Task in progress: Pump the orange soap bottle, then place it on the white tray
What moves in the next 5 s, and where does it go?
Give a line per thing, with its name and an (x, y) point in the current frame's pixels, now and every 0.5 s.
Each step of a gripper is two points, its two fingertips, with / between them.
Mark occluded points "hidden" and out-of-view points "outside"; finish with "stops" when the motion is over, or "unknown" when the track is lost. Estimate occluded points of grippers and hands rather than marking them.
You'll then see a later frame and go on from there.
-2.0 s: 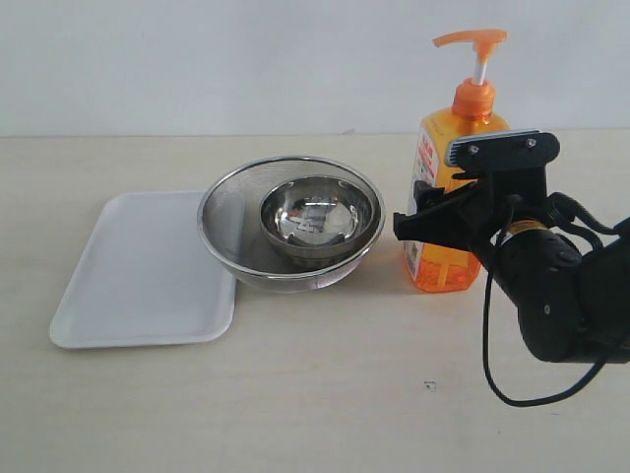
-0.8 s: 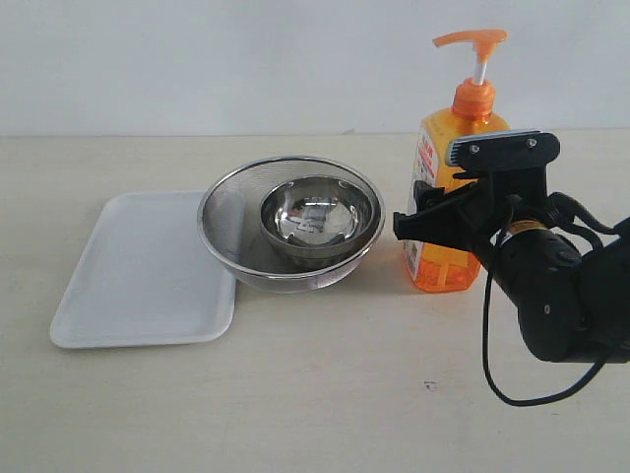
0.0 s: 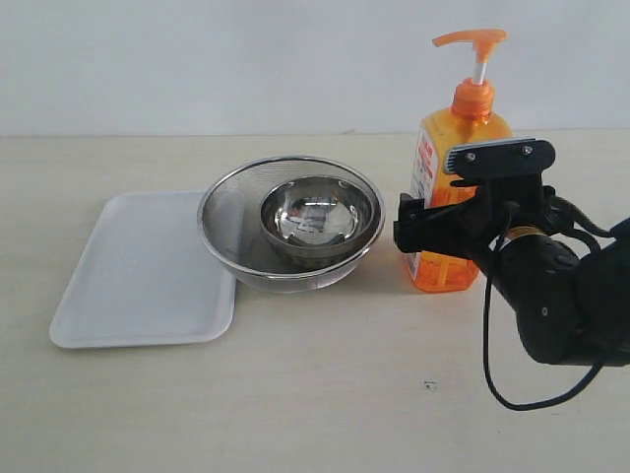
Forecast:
orange soap pump bottle: (456, 183) (456, 183) (456, 183) (450, 184) (454, 184) (457, 177) (396, 129) (323, 80) (216, 59) (100, 125) (91, 170)
robot's right gripper: (405, 200)/(495, 189) (405, 177)/(498, 165) (397, 180)/(488, 164) (414, 177)/(474, 169) (418, 175)/(478, 167) (422, 168)/(482, 158) (417, 79)/(486, 66) (303, 30)/(374, 7) outside (24, 106)/(95, 77) (46, 162)/(107, 132)

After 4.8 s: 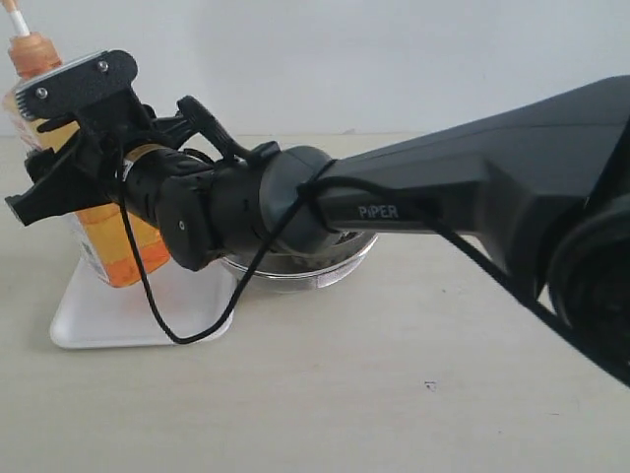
orange soap pump bottle: (83, 166) (102, 177) (110, 181) (113, 183) (116, 189) (119, 192) (121, 193) (126, 193) (133, 193) stops
robot's right gripper: (39, 155)/(102, 124) (60, 167)/(120, 139) (73, 165)/(133, 141) (77, 170)/(136, 147) (74, 172)/(138, 146) (53, 165)/(145, 126) (62, 150)/(131, 123) (48, 137)/(131, 101) (54, 67)/(164, 36) (107, 64)/(126, 60) (62, 71)/(175, 46)

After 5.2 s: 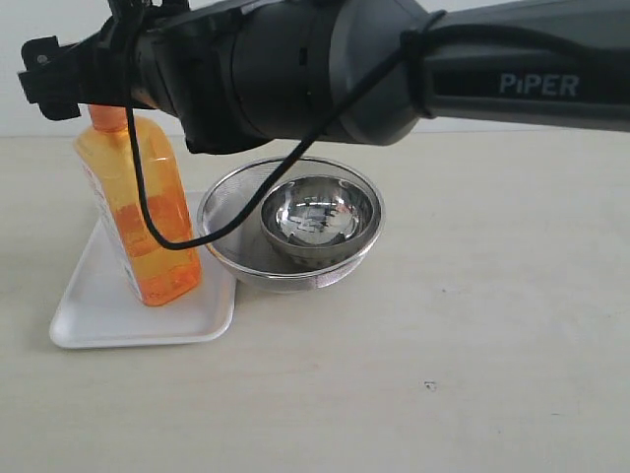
robot's right gripper: (63, 70)/(178, 45) (29, 35)/(156, 16) (175, 34)/(180, 32) (292, 107)/(297, 105) (434, 186)/(439, 185) (453, 209)/(458, 209) (615, 209)/(620, 210) outside outside outside outside

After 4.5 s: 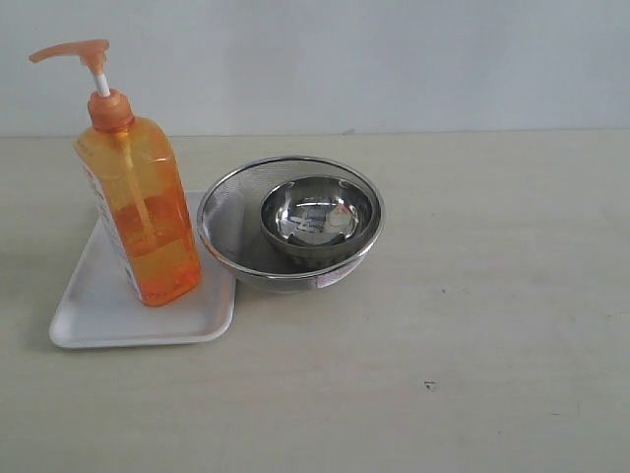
robot's left gripper: outside outside outside outside outside outside outside (27, 122)/(32, 123) (37, 81)/(41, 82) outside (25, 138)/(30, 139)

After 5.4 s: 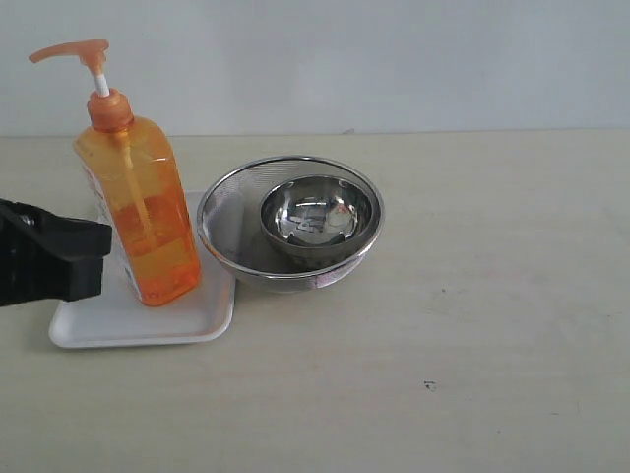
orange soap pump bottle: (135, 196) (135, 196) (135, 196) (135, 196) (135, 196) (134, 196) (130, 195) (121, 192) (112, 189) stops
robot's left gripper: (95, 230)/(100, 231) (110, 224)/(114, 226) (85, 189)/(89, 190) (114, 208)/(119, 209) (125, 218)/(130, 218) (136, 197)/(203, 208) (144, 221)/(212, 227) (117, 231)/(187, 228) (120, 264)/(173, 268) (57, 251)/(123, 244) (67, 221)/(162, 218)

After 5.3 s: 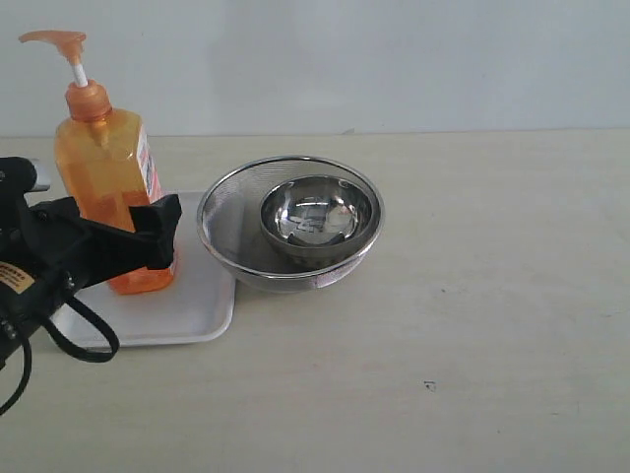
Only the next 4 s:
orange soap pump bottle: (112, 185) (112, 183) (112, 182) (114, 181) (117, 180) (120, 178) stops
robot's left gripper: (79, 201)/(174, 201) (67, 184)/(165, 180) (55, 169)/(155, 163) (66, 171)/(161, 169) (81, 164)/(148, 167) (76, 164)/(144, 166) (84, 158)/(148, 159) (85, 158)/(150, 160) (80, 147)/(153, 153)

